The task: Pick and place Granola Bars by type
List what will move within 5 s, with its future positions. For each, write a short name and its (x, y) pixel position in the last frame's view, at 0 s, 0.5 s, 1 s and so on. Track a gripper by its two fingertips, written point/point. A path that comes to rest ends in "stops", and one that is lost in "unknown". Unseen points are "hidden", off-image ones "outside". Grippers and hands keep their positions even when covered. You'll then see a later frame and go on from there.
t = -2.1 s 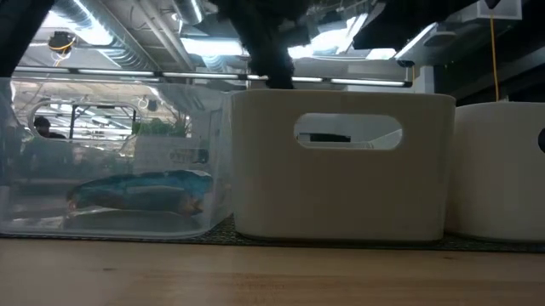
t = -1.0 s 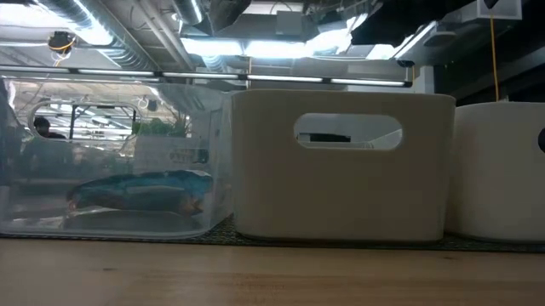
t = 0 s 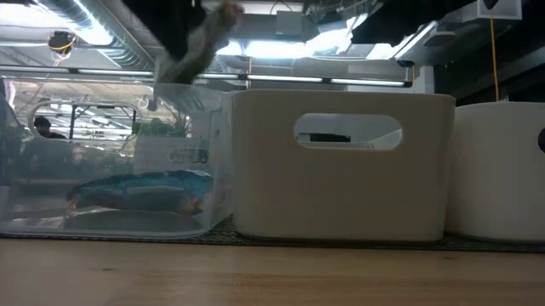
blue and orange granola bar: (198, 49) (194, 74) (185, 106) (175, 196) stops
robot's left gripper: (180, 64)/(179, 63) (195, 89)/(194, 89) (164, 97)/(163, 97) (177, 101)/(164, 92) (228, 86)/(223, 77) (250, 91)/(247, 86) (260, 131)/(253, 131) (269, 163)/(257, 166) (284, 168)/(262, 175) (281, 195)/(262, 201) (280, 182)/(276, 184)

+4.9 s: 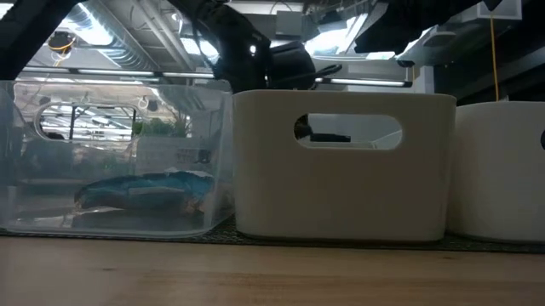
red and green snack bar: hidden hidden hidden (296, 34) (298, 30) (301, 26) (314, 28) (342, 39) (387, 49) (485, 63) (516, 90)
robot's left gripper: (280, 189)/(273, 191) (267, 141)/(265, 142) (284, 52)/(283, 52) (295, 34)/(296, 34) (298, 30)/(299, 30) (298, 30)/(299, 30) (294, 35)/(295, 35) (262, 33)/(262, 32) (239, 43)/(238, 39) (239, 60)/(237, 56) (244, 56)/(241, 53)
robot's right gripper: (356, 43)/(355, 50) (360, 48)/(358, 55) (356, 45)/(355, 53) (347, 6)/(346, 18) (322, 2)/(324, 15) (318, 3)/(320, 11) (319, 8)/(319, 10) (332, 24)/(332, 26) (395, 23)/(393, 27) (494, 28)/(487, 37) (506, 93)/(501, 100)

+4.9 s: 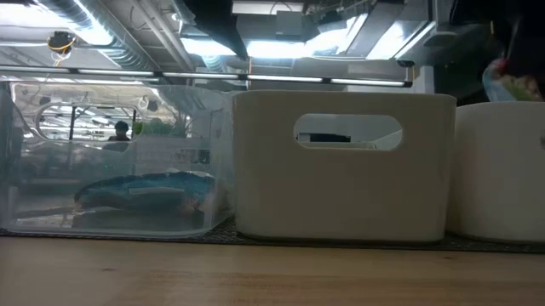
blue Chewy granola bar: hidden hidden hidden hidden hidden hidden hidden (356, 132) (370, 90) (362, 40) (339, 9)
robot's left gripper: (244, 56)/(241, 53) (245, 54)/(241, 50) (245, 54)/(241, 50) (244, 55)/(241, 50) (244, 55)/(241, 50) (245, 54)/(241, 50) (245, 54)/(241, 50) (244, 55)/(241, 50) (239, 60)/(236, 57) (268, 33)/(266, 26) outside
robot's right gripper: (511, 87)/(506, 94) (488, 63)/(475, 94) (414, 39)/(405, 69) (322, 82)/(332, 102) (311, 159)/(329, 175) (313, 191)/(334, 202) (308, 182)/(313, 186) (322, 155)/(322, 155) (360, 90)/(360, 90) (349, 34)/(349, 34) outside

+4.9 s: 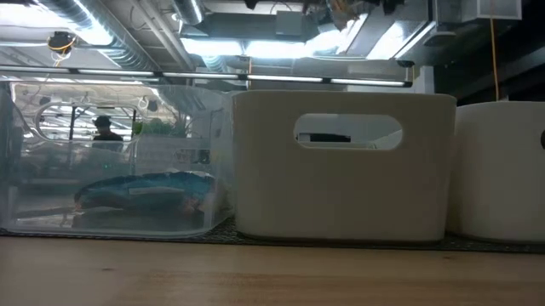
blue Chewy granola bar: (341, 10) (332, 3) hidden hidden hidden hidden (248, 4) (203, 7) (186, 14) (179, 40) (142, 98)
robot's left gripper: outside outside outside outside outside outside (256, 3)/(255, 2) outside outside (185, 39)/(184, 37) (143, 99)/(142, 97)

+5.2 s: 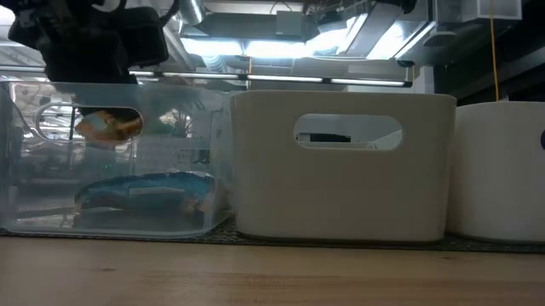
blue Chewy granola bar: (123, 124) (131, 132) (139, 128) (146, 131) (111, 171) (103, 180) (109, 181) stops
clear plastic bin: (118, 159) (118, 159) (118, 159) (118, 159) (118, 159) (120, 160) (128, 163) stops
robot's left gripper: (133, 123)/(132, 121) (136, 135)/(135, 132) (140, 133)/(132, 116) (138, 124)/(122, 91) (103, 129)/(81, 81) (167, 119)/(158, 77) (225, 97)/(223, 63) outside (182, 40)/(175, 20) (173, 98)/(163, 83) (167, 94)/(158, 79)
robot's right gripper: outside outside outside outside outside outside/(355, 1) (346, 2)/(347, 7) (345, 6)/(346, 10) (344, 0)/(345, 5) (343, 4)/(345, 8) (343, 6)/(345, 11)

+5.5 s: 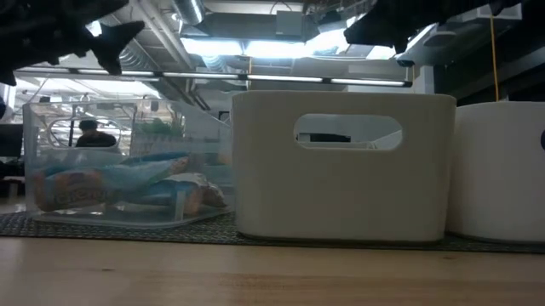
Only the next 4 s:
robot's right gripper: (345, 34)/(346, 40) (345, 35)/(346, 41) (363, 44)/(363, 49) (489, 12)/(472, 24) outside/(492, 6) outside (473, 17)/(456, 33) (464, 51)/(448, 59) (461, 60)/(446, 68)

